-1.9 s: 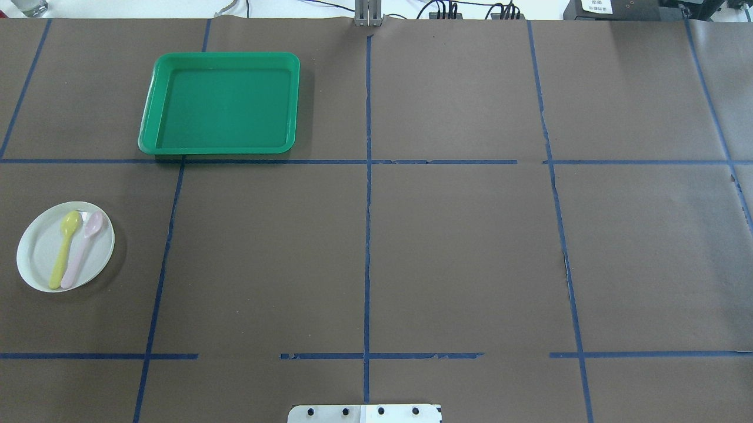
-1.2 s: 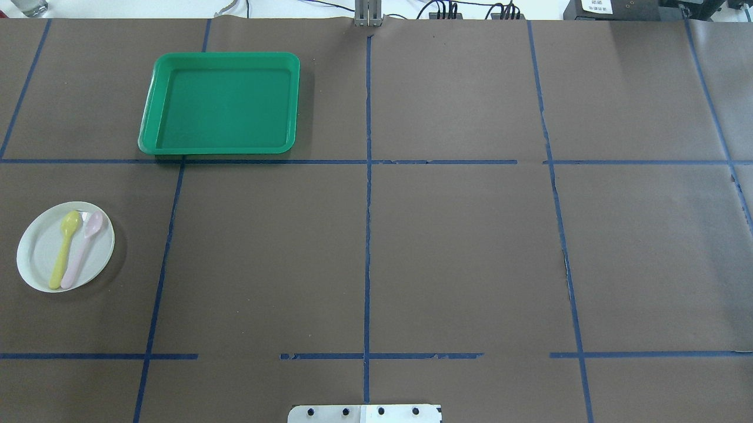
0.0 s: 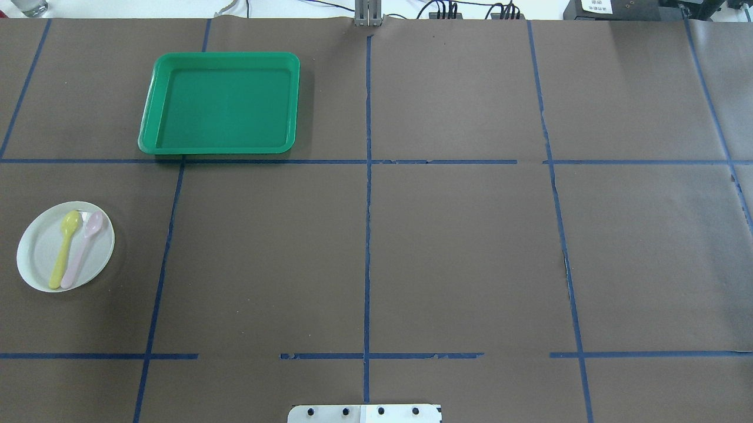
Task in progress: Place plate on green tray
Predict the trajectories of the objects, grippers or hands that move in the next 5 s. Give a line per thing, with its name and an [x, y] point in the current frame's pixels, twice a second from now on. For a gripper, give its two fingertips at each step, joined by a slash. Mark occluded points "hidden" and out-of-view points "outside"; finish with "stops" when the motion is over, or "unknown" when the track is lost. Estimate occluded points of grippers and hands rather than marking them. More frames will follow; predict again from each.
white plate: [66, 247] [66, 247] [66, 247] [66, 247] [66, 247] [66, 247] [76, 242] [65, 226] [59, 188] [105, 113] [163, 90]
yellow plastic spoon: [65, 247] [65, 247] [65, 247] [65, 247] [65, 247] [65, 247] [83, 239] [73, 226] [64, 191] [105, 119] [162, 96]
pink plastic spoon: [82, 248] [82, 248] [82, 248] [82, 248] [82, 248] [82, 248] [95, 238] [84, 219] [77, 180] [121, 105] [177, 84]
black robot gripper: outside [8, 210]/[0, 218] [16, 223]/[2, 231] [29, 228]/[11, 233] [43, 226]/[22, 231] [48, 227]/[29, 230] [49, 228]/[42, 229] [33, 215]/[29, 217] [24, 182]/[21, 184] [69, 113]/[64, 114] [127, 89]/[122, 91]

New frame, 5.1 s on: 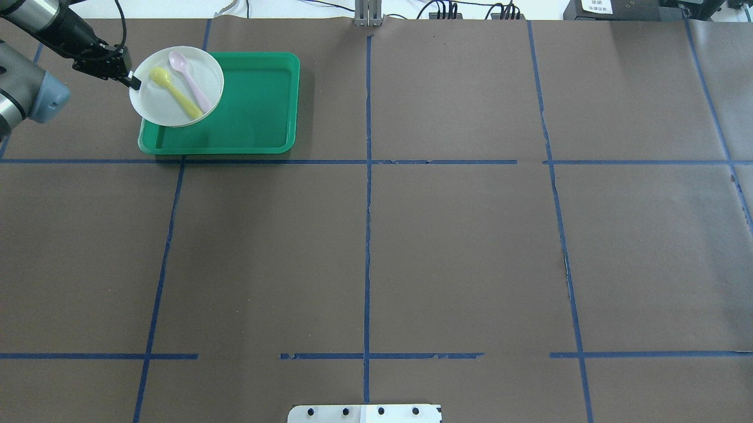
white plate: [177, 86] [203, 96] [223, 102] [230, 109] stops
yellow plastic spoon: [175, 92] [201, 102] [221, 108] [227, 116] stops
pink plastic spoon: [189, 80] [215, 90] [234, 96] [241, 104] stops
black robot gripper: [140, 85]/[135, 86] [167, 93]/[162, 94] [189, 98]/[184, 100] [194, 104]/[180, 106] [158, 107]/[127, 109] [109, 109]/[73, 112] outside outside outside outside outside

